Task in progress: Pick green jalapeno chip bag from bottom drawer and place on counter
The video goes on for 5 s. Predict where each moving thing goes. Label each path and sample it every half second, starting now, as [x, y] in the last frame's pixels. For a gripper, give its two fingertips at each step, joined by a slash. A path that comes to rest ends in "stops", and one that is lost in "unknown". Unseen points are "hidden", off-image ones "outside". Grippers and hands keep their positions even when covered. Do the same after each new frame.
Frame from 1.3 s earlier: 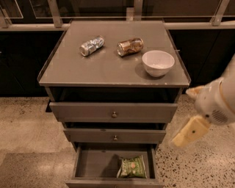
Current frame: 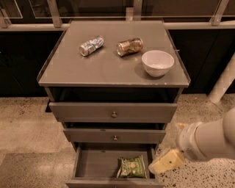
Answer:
robot gripper with yellow fingers: [151, 170]/[177, 124] [144, 177]/[171, 137] [145, 175]/[172, 138] [145, 173]/[171, 140] [142, 170]/[167, 142] [138, 170]/[162, 145] [131, 169]/[154, 148] [127, 169]/[148, 150] [126, 170]/[147, 151] [125, 169]/[144, 150] [126, 168]/[143, 150]

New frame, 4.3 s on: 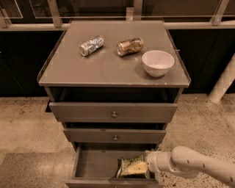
robot gripper with yellow fingers: [126, 171]/[145, 151] [125, 167]/[143, 150] [127, 169]/[143, 150] [129, 168]/[142, 149] [131, 167]/[142, 148] [131, 167]/[143, 144] [133, 165]/[142, 140] [133, 167]/[143, 140] [133, 169]/[144, 141] [131, 174]/[143, 147] [129, 177]/[140, 150]

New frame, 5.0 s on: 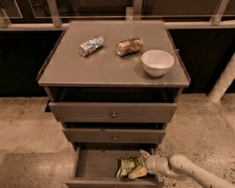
robot gripper with yellow fingers: [129, 177]/[140, 150] [127, 172]/[138, 147] [126, 171]/[138, 145] [124, 173]/[136, 148] [124, 174]/[136, 151] [123, 174]/[134, 152] [122, 174]/[133, 153] [122, 171]/[132, 155] [123, 169]/[130, 157] [123, 168]/[129, 158] [125, 168]/[132, 159]

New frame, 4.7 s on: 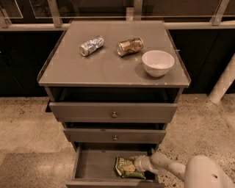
green jalapeno chip bag: [130, 168] [134, 168] [137, 167] [138, 165] [137, 161] [137, 162] [136, 160] [134, 156] [133, 152] [133, 147] [133, 130]
robot gripper with yellow fingers: [123, 168]/[129, 158] [127, 168]/[133, 159] [129, 167]/[135, 158] [130, 165]/[135, 155] [129, 162]/[134, 152] [128, 162]/[134, 151] [127, 161]/[132, 149] [126, 159]/[130, 145] [125, 157]/[129, 142] [125, 153]/[129, 137] [125, 135]/[129, 119]

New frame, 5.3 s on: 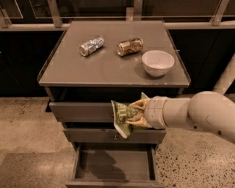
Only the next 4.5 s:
green jalapeno chip bag: [133, 116] [126, 100] [114, 87] [104, 80] [101, 77] [109, 71] [117, 61] [120, 56] stops
robot gripper with yellow fingers: [125, 122]/[129, 105] [119, 106]/[123, 89] [108, 93]/[111, 76] [99, 86]/[102, 69] [95, 83]/[99, 66] [103, 77]/[106, 61] [109, 66]/[114, 51] [112, 61]/[117, 47] stops

